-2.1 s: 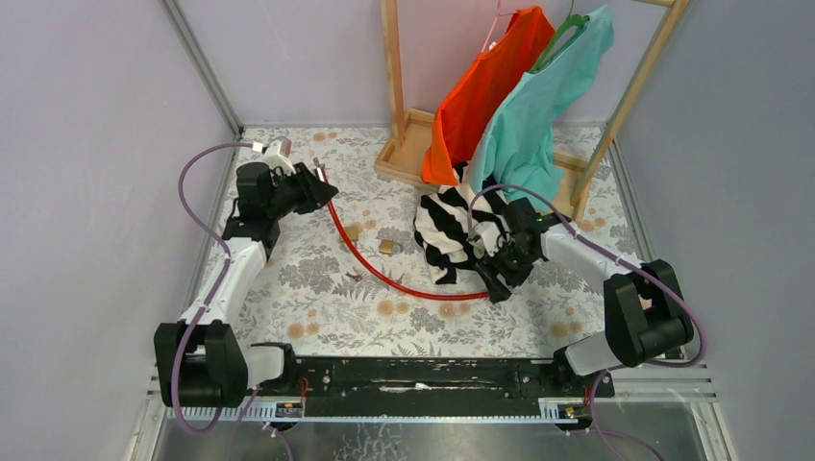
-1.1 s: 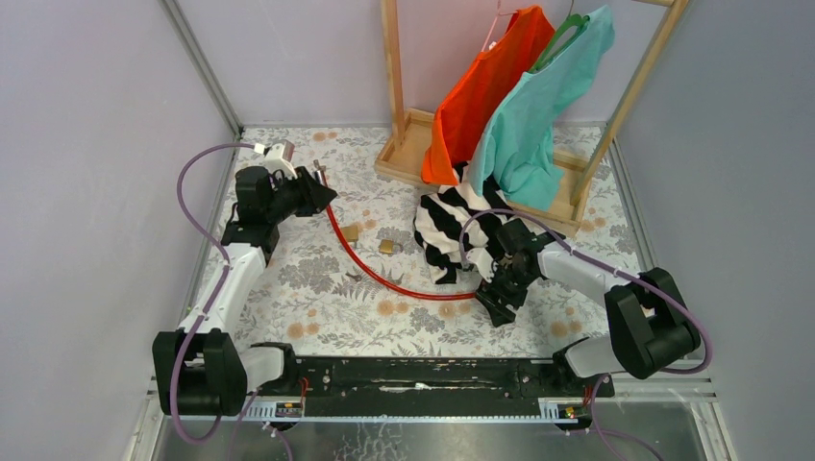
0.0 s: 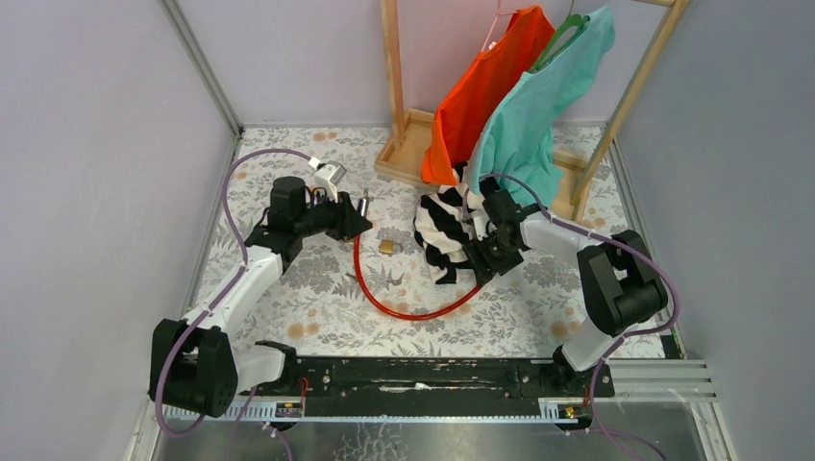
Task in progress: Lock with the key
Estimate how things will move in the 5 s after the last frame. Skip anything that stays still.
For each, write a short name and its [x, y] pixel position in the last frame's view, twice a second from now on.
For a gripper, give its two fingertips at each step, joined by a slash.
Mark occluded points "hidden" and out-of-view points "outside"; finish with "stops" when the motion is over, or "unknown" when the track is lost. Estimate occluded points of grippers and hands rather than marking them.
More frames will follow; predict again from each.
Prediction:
red cable lock: [410, 269] [414, 269] [418, 270] [421, 270] [438, 275] [458, 282] [458, 280] [449, 274] [440, 267] stops
small metal key: [367, 192] [370, 195] [373, 197] [377, 197] [399, 207] [422, 220] [421, 220] [411, 212] [402, 203] stops
robot's left gripper: [367, 220]/[373, 223] [373, 224]/[379, 227] [374, 224]/[379, 227] [374, 225]/[380, 228] [397, 235]/[401, 240] [420, 249]/[423, 255] [419, 244]/[422, 250] [409, 235]/[414, 240] [396, 227]/[402, 231] stops
robot's right gripper: [480, 284]/[500, 273] [482, 281]/[501, 273] [477, 269]/[499, 263] [484, 269]/[495, 264] [499, 268]/[507, 263] [523, 267]/[530, 262] [506, 255]/[512, 248] [474, 234]/[477, 229] [475, 234]/[482, 226] [478, 232]/[494, 217] [485, 249]/[496, 241]

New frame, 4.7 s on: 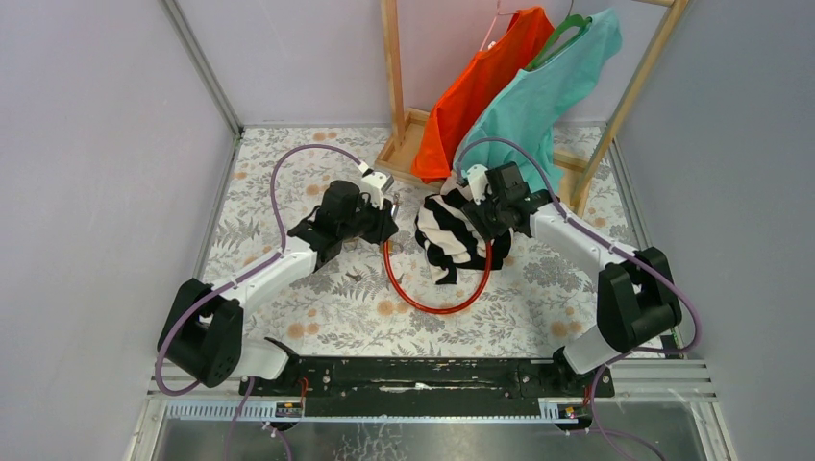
red cable lock: [437, 265] [437, 265] [437, 264] [442, 264] [439, 273] [432, 275] [425, 277] [424, 278] [425, 277] [428, 274] [429, 271]
small metal key: [397, 199] [397, 199] [398, 199] [404, 204] [417, 212] stops
robot's left gripper: [391, 224]/[398, 227] [391, 224]/[398, 227] [392, 224]/[398, 227] [397, 228]/[404, 232] [412, 236]/[416, 242] [416, 240]/[419, 246] [416, 241]/[419, 247] [415, 240]/[419, 246] stops
robot's right gripper: [481, 233]/[497, 219] [485, 251]/[494, 245] [486, 248]/[490, 245] [491, 243]/[494, 240] [463, 245]/[465, 241] [446, 253]/[448, 249] [441, 254]/[442, 251] [439, 256]/[440, 252] [440, 254]/[441, 250] [436, 250]/[438, 247] [435, 249]/[436, 246]

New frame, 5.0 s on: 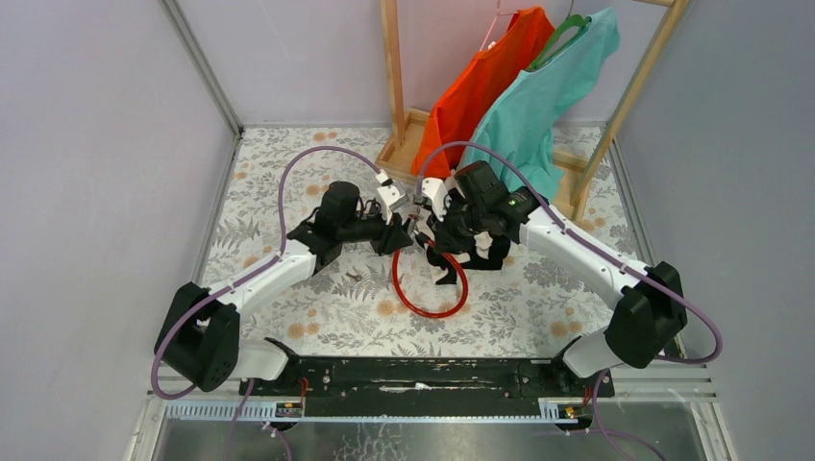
red cable lock: [429, 271] [424, 274] [432, 261] [434, 255] [432, 260] [435, 262] [440, 262] stops
small metal key: [418, 210] [420, 215] [420, 208] [424, 211] [424, 218] [431, 225] [441, 225] [446, 227] [451, 230] stops
robot's left gripper: [411, 235]/[415, 241] [417, 241]/[419, 248] [415, 227]/[418, 235] [418, 223]/[420, 232] [416, 232]/[418, 240] [422, 239]/[424, 248] [434, 236]/[436, 244] [436, 239]/[438, 247] stops
robot's right gripper: [435, 249]/[436, 246] [438, 251]/[439, 248] [439, 241]/[440, 237] [439, 232]/[440, 229] [436, 240]/[437, 237] [440, 249]/[441, 245] [452, 246]/[453, 241] [452, 250]/[458, 235] [457, 252]/[468, 227] [451, 227]/[460, 212] [451, 222]/[459, 213]

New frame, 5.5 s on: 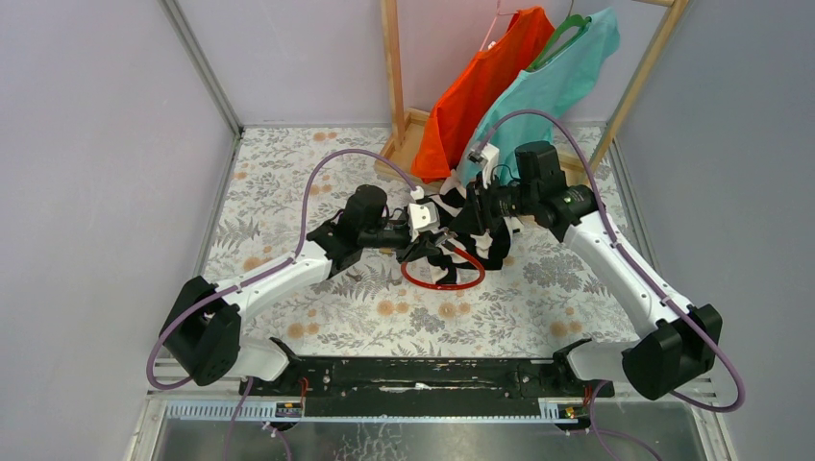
robot's right gripper: [450, 226]/[455, 221] [451, 226]/[452, 225] [451, 228]/[451, 228] [452, 229]/[452, 229] [455, 237]/[453, 227] [458, 248]/[453, 224] [451, 244]/[449, 225] [450, 241]/[449, 230] [452, 237]/[451, 232] [454, 232]/[454, 227] [464, 218]/[464, 212]

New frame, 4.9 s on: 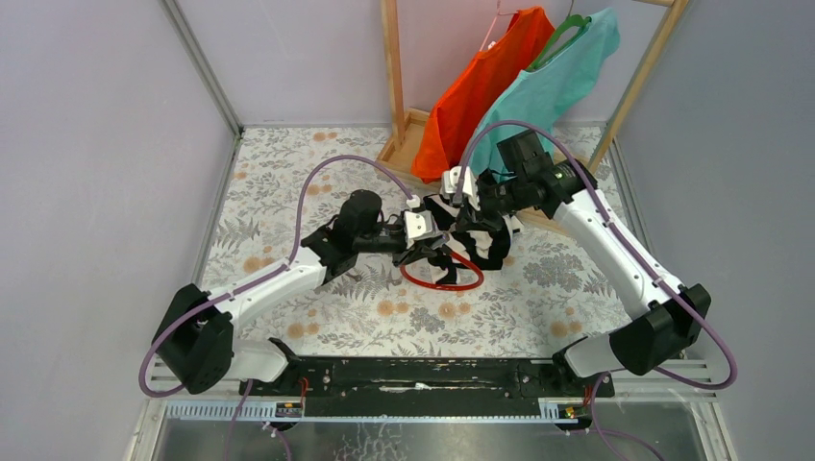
red cable lock: [441, 265] [441, 266] [406, 240] [337, 228] [291, 224] [298, 240] stops
small metal key: [455, 230] [474, 220] hidden hidden hidden hidden hidden hidden hidden hidden hidden
robot's left gripper: [437, 245]/[438, 254] [435, 248]/[436, 257] [411, 210]/[414, 218] [299, 179]/[307, 181] [264, 198]/[271, 196] [253, 223]/[269, 218] [211, 222]/[245, 215] [187, 206]/[225, 194] [202, 201]/[239, 192] [256, 192]/[291, 196] [281, 180]/[314, 186]
robot's right gripper: [458, 226]/[458, 221] [476, 210]/[476, 205] [480, 227]/[482, 222] [461, 261]/[461, 256] [447, 279]/[447, 275] [427, 286]/[427, 282] [349, 286]/[350, 283] [302, 292]/[303, 290] [313, 292]/[322, 271] [387, 206]/[408, 178] [478, 209]/[509, 190]

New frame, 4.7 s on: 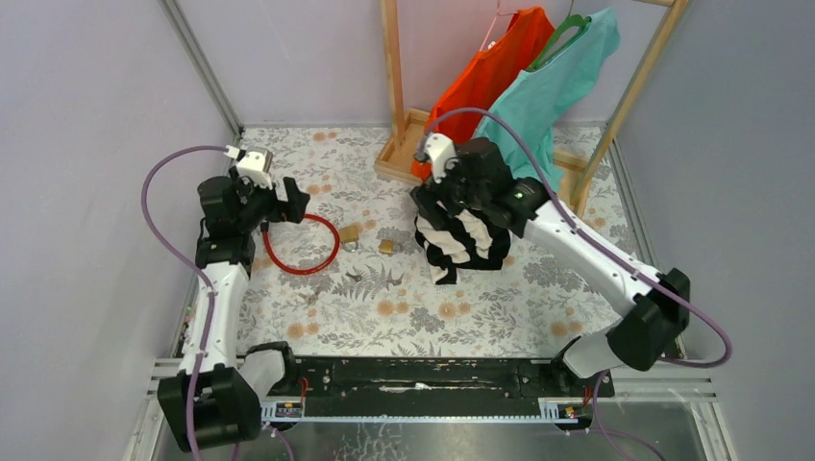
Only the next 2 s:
robot's left gripper: [273, 186]/[307, 193] [281, 174]/[314, 179] [283, 164]/[317, 174] [291, 164]/[327, 178] [290, 166]/[325, 181]
robot's right gripper: [420, 211]/[444, 183] [494, 209]/[528, 194] [515, 194]/[554, 182] [521, 192]/[561, 179] [524, 191]/[564, 179]

